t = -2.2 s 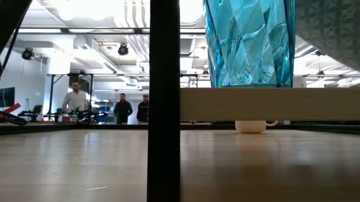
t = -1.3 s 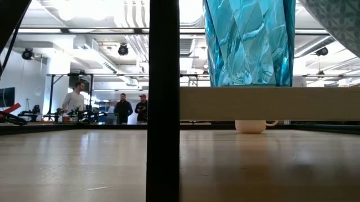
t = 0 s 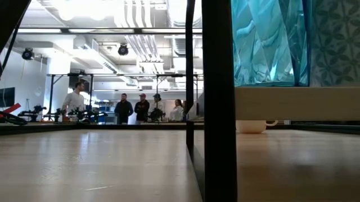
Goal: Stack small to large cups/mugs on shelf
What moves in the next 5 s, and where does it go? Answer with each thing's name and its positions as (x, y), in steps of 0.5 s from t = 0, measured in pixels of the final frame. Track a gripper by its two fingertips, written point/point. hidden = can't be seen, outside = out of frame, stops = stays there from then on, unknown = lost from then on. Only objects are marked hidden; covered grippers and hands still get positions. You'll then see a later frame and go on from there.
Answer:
robot's right gripper: (289, 56)/(290, 58) (291, 74)/(292, 76) (294, 81)/(295, 83) (296, 78)/(296, 79) (298, 80)/(300, 86) (307, 59)/(307, 67) (319, 60)/(317, 67) (336, 68)/(332, 75) outside outside outside/(336, 3)

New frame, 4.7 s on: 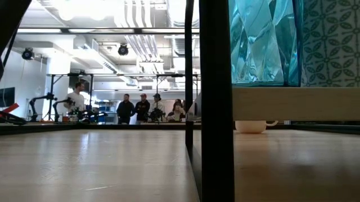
robot's left gripper: outside (241, 8)/(241, 8) (232, 6)/(232, 6) (222, 20)/(223, 19) (213, 14)/(217, 11) (196, 6)/(200, 4) (170, 30)/(173, 30) (163, 30)/(166, 30) stops
robot's right gripper: outside (316, 8)/(315, 10) (287, 15)/(288, 19) (262, 38)/(263, 42) (254, 71)/(255, 74) (245, 89)/(248, 91) (240, 91)/(244, 92) (240, 96)/(246, 97) (233, 100)/(238, 102) (235, 109)/(241, 110) (239, 113)/(240, 113)

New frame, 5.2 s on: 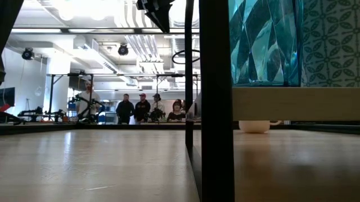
robot's right gripper: (245, 112)/(245, 112) (266, 91)/(266, 91) (298, 62)/(298, 62) (343, 47)/(343, 47) outside outside outside outside outside outside outside

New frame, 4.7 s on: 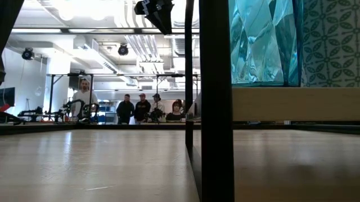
robot's left gripper: (165, 33)/(168, 32) (165, 33)/(168, 32) (165, 33)/(168, 32) (164, 40)/(167, 39) stops
robot's right gripper: outside outside outside outside (310, 29)/(309, 29) (332, 37)/(331, 37) (328, 19)/(328, 19) outside (350, 18)/(350, 18) (323, 33)/(323, 33) (338, 50)/(338, 50)

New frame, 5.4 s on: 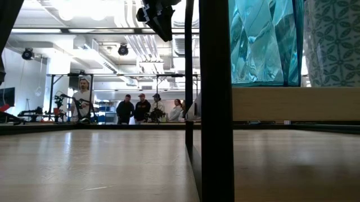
robot's left gripper: (166, 39)/(169, 38) (166, 39)/(169, 38) (164, 33)/(167, 32) outside outside outside outside outside outside (83, 5)/outside (82, 22)/(74, 15)
robot's right gripper: (356, 46)/(356, 46) (359, 42)/(359, 42) outside outside outside outside outside (257, 1)/(257, 1) (262, 24)/(262, 24) (268, 46)/(268, 46) (273, 55)/(273, 55)

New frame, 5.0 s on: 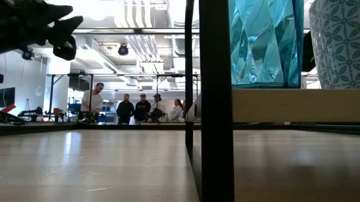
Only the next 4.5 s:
robot's right gripper: (273, 55)/(273, 55) (274, 61)/(274, 61) (274, 64)/(274, 64) stops

